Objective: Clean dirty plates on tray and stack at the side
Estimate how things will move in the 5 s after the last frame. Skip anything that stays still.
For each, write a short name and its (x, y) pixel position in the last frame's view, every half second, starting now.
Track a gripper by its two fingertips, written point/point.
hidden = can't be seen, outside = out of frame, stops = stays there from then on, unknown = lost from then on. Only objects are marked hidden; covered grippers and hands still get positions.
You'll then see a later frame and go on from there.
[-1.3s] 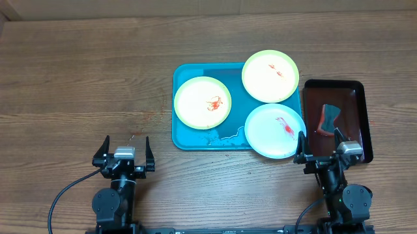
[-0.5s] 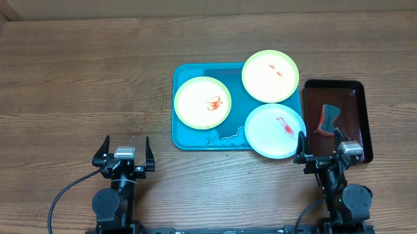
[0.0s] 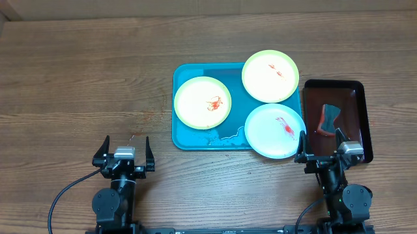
robot's left gripper: (110, 137)/(146, 138) (110, 137)/(146, 138) (110, 137)/(146, 138) (110, 138)/(146, 138) (107, 139)/(144, 139) (108, 111)/(145, 114) (126, 100)/(159, 106) (136, 103)/(167, 108) (143, 110)/(176, 100) (171, 115)/(196, 105) (181, 123)/(192, 116)
robot's right gripper: (302, 131)/(334, 131) (302, 131)/(334, 131) (302, 131)/(334, 131) (302, 131)/(334, 131) (302, 132)/(334, 132) (307, 126)/(342, 126) (302, 97)/(337, 99) (288, 90)/(322, 94) (326, 86)/(354, 100) (338, 87)/(362, 104) (339, 87)/(363, 104)

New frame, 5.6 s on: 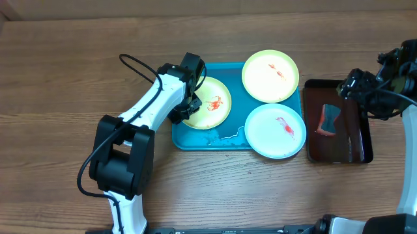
yellow plate: (203, 103) (203, 103) (206, 101) (210, 100) (214, 101) (216, 103) stops
red and green sponge: (328, 120) (328, 120) (328, 120) (328, 120) (328, 121) (328, 121) (330, 119) (334, 114) (335, 111) (326, 104) (263, 95)
robot's left gripper: (177, 118)/(186, 113) (178, 120)/(186, 115) (181, 119)/(186, 116) (184, 113)/(184, 113) (189, 113)/(189, 113) (191, 112)/(191, 112) stops
robot's right gripper: (338, 88)/(362, 104) (337, 90)/(362, 105) (337, 90)/(362, 105) (339, 91)/(360, 105) (333, 107)/(348, 117) (324, 119)/(337, 126) (326, 125)/(326, 126) (332, 121)/(332, 121) (334, 115)/(334, 115) (331, 112)/(331, 112) (257, 97)/(257, 97)

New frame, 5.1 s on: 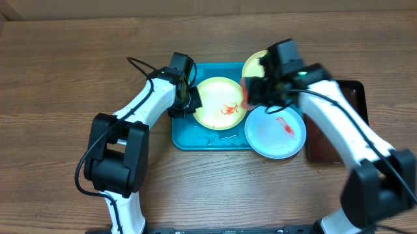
red and green sponge: (248, 94) (234, 109) (228, 111) (223, 112) (229, 99) (218, 118) (236, 105) (214, 109) (221, 99) (220, 101) (223, 105)
robot's right gripper: (248, 100)/(248, 101) (237, 112)/(237, 112) (224, 111)/(224, 111) (225, 115)/(226, 115) (229, 102)/(229, 102) (220, 125)/(220, 125) (235, 107)/(235, 107) (215, 117)/(216, 117) (233, 98)/(233, 98) (211, 109)/(212, 109) (235, 107)/(235, 107)

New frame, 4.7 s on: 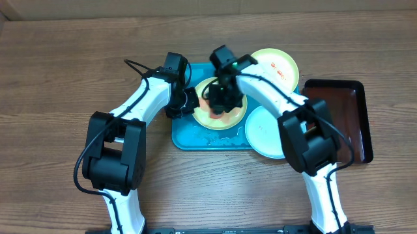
yellow plate: (220, 103) (220, 103) (220, 102) (220, 102) (218, 103) (217, 103) (217, 103) (217, 103) (217, 103) (213, 102) (207, 100)
red and green sponge: (217, 106) (227, 104) (232, 102) (232, 101) (231, 99) (218, 109) (231, 98) (222, 106) (237, 96) (260, 80) (280, 71)
robot's left gripper: (193, 111)/(193, 111) (193, 111)/(193, 111) (187, 107)/(195, 104) (193, 105)/(193, 105) (190, 108)/(190, 108) (189, 109)/(190, 109) (189, 109)/(190, 109) (189, 109)/(190, 109) (189, 109)/(189, 109) (189, 109)/(189, 109) (178, 103)/(178, 103)
robot's right gripper: (219, 110)/(219, 110) (236, 106)/(236, 106) (236, 105)/(236, 105) (234, 105)/(234, 105) (232, 103)/(232, 103) (219, 113)/(219, 113) (231, 100)/(231, 100) (217, 111)/(217, 111) (234, 102)/(234, 102) (263, 81)/(263, 81) (282, 76)/(282, 76)

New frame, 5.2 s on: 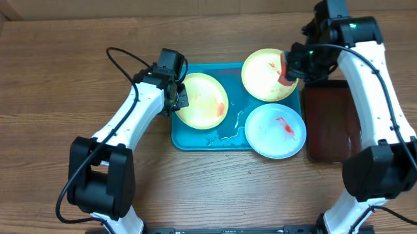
yellow plate: (201, 101) (196, 100) (192, 95) (193, 85) (196, 80) (201, 79) (206, 77) (211, 87) (215, 97) (198, 99) (157, 99)
red and green sponge: (287, 70) (302, 70) (311, 70) stops
robot's left gripper: (173, 104)/(173, 104) (169, 95)/(169, 95) (169, 91)/(169, 91) (171, 80)/(171, 80) (181, 78)/(181, 78) (183, 81)/(183, 81) (187, 82)/(187, 82) (192, 96)/(192, 96) (186, 99)/(186, 99) (185, 107)/(185, 107) (113, 111)/(113, 111)
robot's right gripper: (289, 74)/(289, 75) (308, 75)/(308, 75) (313, 75)/(313, 75) stops

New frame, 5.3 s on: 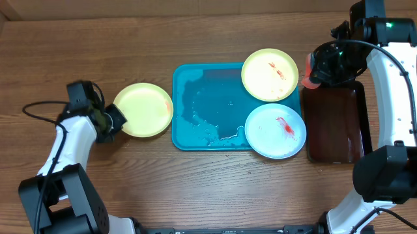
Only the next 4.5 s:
yellow plate: (270, 75) (270, 75) (270, 75) (270, 75) (270, 75) (269, 75) (268, 75) (249, 79) (219, 96) (225, 100)
red and green sponge: (311, 72) (311, 72) (311, 72) (311, 72) (311, 73) (311, 73) (311, 73) (308, 72) (291, 68) (254, 83)
robot's left gripper: (119, 125)/(119, 125) (112, 127)/(116, 123) (115, 106)/(130, 99) (198, 77)/(217, 74) (239, 71)/(253, 69) (243, 87)/(254, 84) (247, 84)/(247, 84) (222, 76)/(222, 76) (192, 95)/(192, 95) (198, 102)/(198, 102)
robot's right gripper: (312, 77)/(312, 77) (312, 77)/(312, 77) (312, 76)/(312, 77) (312, 76)/(312, 77) (312, 79)/(312, 79) (312, 79)/(312, 79) (312, 79)/(312, 79) (311, 77)/(311, 77) (292, 74)/(292, 74) (252, 84)/(253, 84)

